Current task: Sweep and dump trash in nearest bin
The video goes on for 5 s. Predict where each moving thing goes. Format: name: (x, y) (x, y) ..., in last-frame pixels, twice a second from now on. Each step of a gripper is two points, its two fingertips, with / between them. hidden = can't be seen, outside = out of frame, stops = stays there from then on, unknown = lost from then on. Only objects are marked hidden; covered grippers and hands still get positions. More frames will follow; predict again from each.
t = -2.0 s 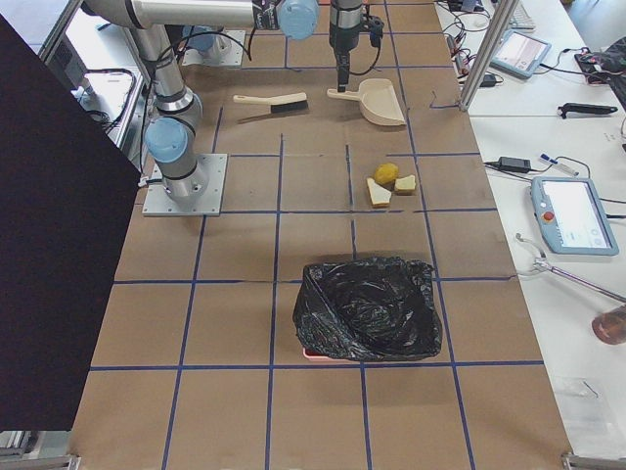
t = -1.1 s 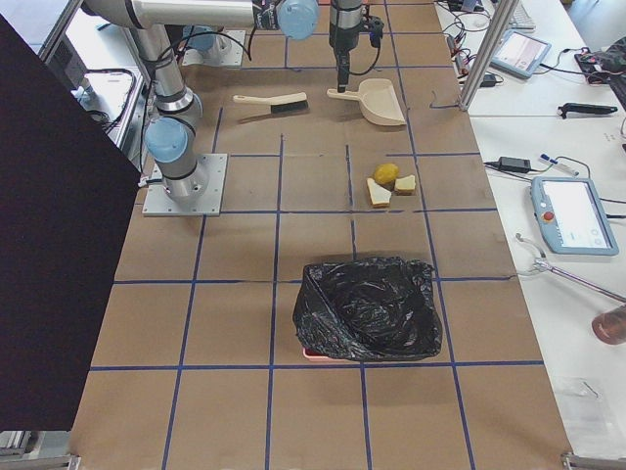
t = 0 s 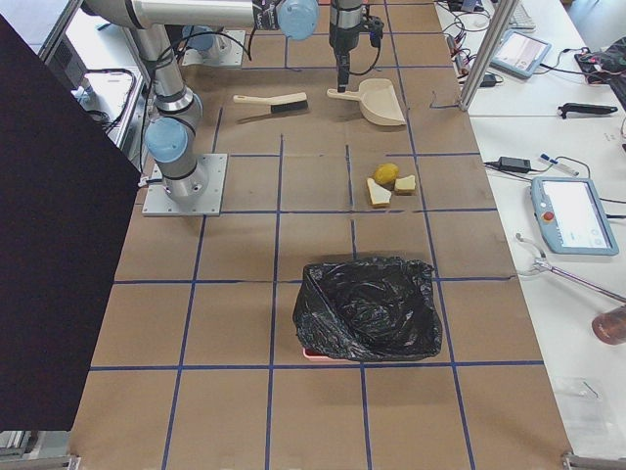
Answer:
robot's left gripper: outside outside/(319, 4) (313, 8)/(316, 22) (298, 25)/(302, 41) (287, 42)/(290, 58) (276, 59)/(276, 75) (263, 68)/(266, 84) (254, 78)/(259, 93) (253, 88)/(256, 103) (254, 90)/(257, 105) (253, 93)/(256, 107)

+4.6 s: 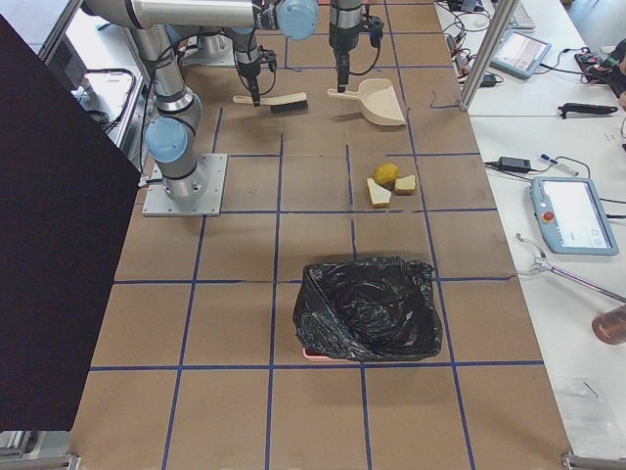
beige hand brush with black bristles: (278, 102) (278, 102) (278, 102) (278, 101) (279, 100) (287, 87) (296, 74) hidden hidden hidden hidden
robot's left gripper: (254, 90)/(257, 105) (252, 94)/(256, 107) (249, 97)/(253, 110) (245, 103)/(247, 110) (243, 103)/(244, 108) (254, 88)/(253, 92) (261, 73)/(261, 77) (275, 52)/(275, 56) (297, 22)/(297, 27) (310, 7)/(310, 11) (310, 2)/(310, 6)
robot's right gripper: (340, 72)/(341, 92) (340, 72)/(341, 92) (340, 72)/(341, 92) (340, 72)/(341, 92) (340, 72)/(341, 92) (340, 72)/(341, 92) (340, 72)/(341, 92) (340, 71)/(342, 91) (341, 73)/(342, 93) (343, 77)/(344, 96) (352, 64)/(354, 82)

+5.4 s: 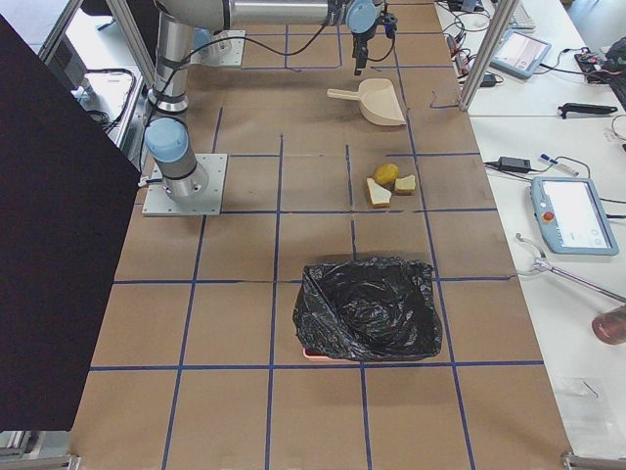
robot's right gripper: (355, 59)/(357, 75) (349, 67)/(351, 83) (346, 76)/(348, 91) (344, 82)/(347, 97) (343, 87)/(346, 102) (346, 87)/(349, 103) (348, 88)/(351, 103) (348, 92)/(349, 104) (348, 96)/(349, 101) (352, 92)/(353, 98) (351, 91)/(352, 96)

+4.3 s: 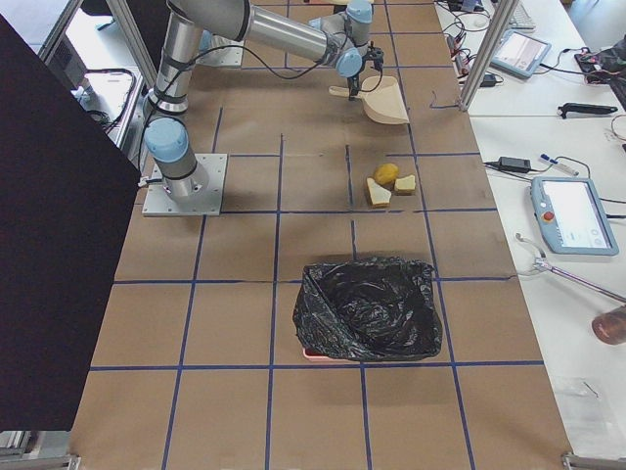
beige hand brush with black bristles: (325, 1) hidden hidden hidden hidden hidden (377, 53) (384, 73) (392, 88) (399, 104) (405, 122)
beige dustpan: (379, 99) (381, 107) (382, 115) (382, 125) (381, 149) (380, 172) (379, 196) (379, 220) (378, 234) stops
robot's left gripper: (307, 0)/(307, 4) (308, 2)/(308, 6) (309, 4)/(309, 8) (309, 9)/(309, 12) (313, 11)/(312, 15) (325, 23)/(323, 27) (337, 39)/(335, 43) (347, 54)/(344, 58) (351, 69)/(348, 73) (363, 80)/(360, 85) (370, 98)/(367, 103)
robot's right gripper: (350, 94)/(351, 100) (352, 91)/(353, 97) (350, 94)/(351, 101) (350, 112)/(350, 119) (350, 144)/(350, 153) (343, 174)/(345, 183) (341, 200)/(349, 207) (355, 239)/(366, 244) (361, 257)/(373, 261) (364, 258)/(376, 260) (368, 254)/(379, 256)

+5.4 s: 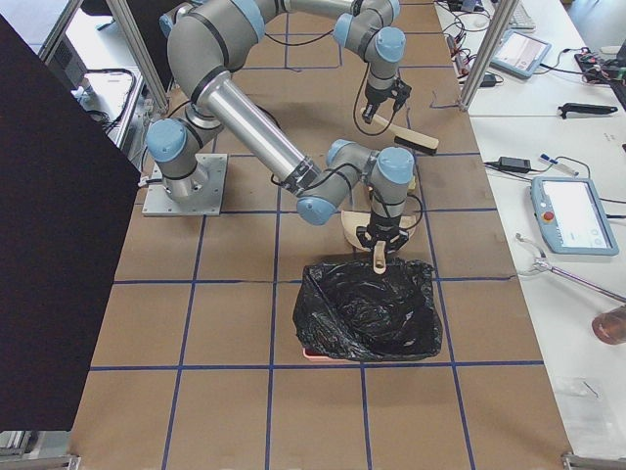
beige dustpan: (379, 233) (381, 230) (383, 228) (384, 225) stops
round yellow food item: hidden hidden hidden hidden (374, 187) (372, 192) (370, 199) (369, 206) (367, 213) stops
bread wedge: (379, 193) (379, 193) (379, 193) (377, 194) (369, 200) (366, 206) (365, 207) (365, 205) stops
robot's left gripper: (371, 116)/(368, 121) (365, 123)/(362, 128) (358, 132)/(355, 137) (353, 137)/(350, 143) (347, 148)/(344, 153) (341, 162)/(338, 167) (329, 172)/(327, 176) (326, 172)/(325, 175) (325, 158)/(324, 163) (313, 162)/(314, 168) (312, 166)/(314, 172)
robot's right gripper: (372, 256)/(383, 257) (378, 257)/(389, 257) (384, 250)/(394, 250) (384, 248)/(395, 248) stops

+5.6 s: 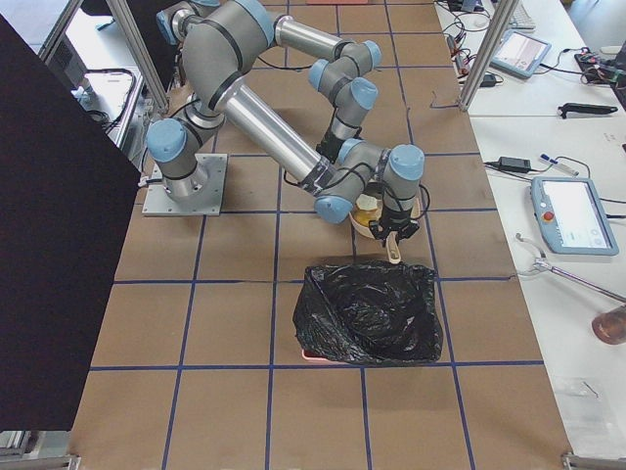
beige hand brush with black bristles: hidden hidden (374, 195) (376, 172) (386, 130) (396, 87) (388, 58) (376, 32) (365, 5) (347, 28) (329, 52)
beige dustpan: (385, 221) (383, 222) (381, 222) (383, 220) (388, 214) (392, 208) (393, 201) (394, 192) (394, 184) (384, 208) (374, 232)
bread wedge: (367, 203) (366, 211) (365, 217) (366, 215) (370, 210) (374, 205) (375, 198) (375, 191) (376, 183) (365, 205) (353, 228)
robot's left gripper: (312, 179)/(313, 184) (308, 188)/(310, 192) (310, 186)/(312, 190) (315, 160)/(315, 164) (335, 126)/(336, 131) (351, 80)/(351, 85) (352, 42)/(353, 47) (345, 13)/(346, 17) outside/(327, 3) (311, 17)/(311, 20) (292, 44)/(291, 48)
robot's right gripper: (384, 245)/(394, 245) (382, 246)/(392, 246) (380, 245)/(390, 245) (380, 244)/(390, 244) (385, 241)/(395, 241) (390, 234)/(400, 234) (392, 220)/(403, 220) (389, 211)/(401, 212) (392, 214)/(404, 215) (385, 238)/(398, 239) (373, 266)/(387, 267)

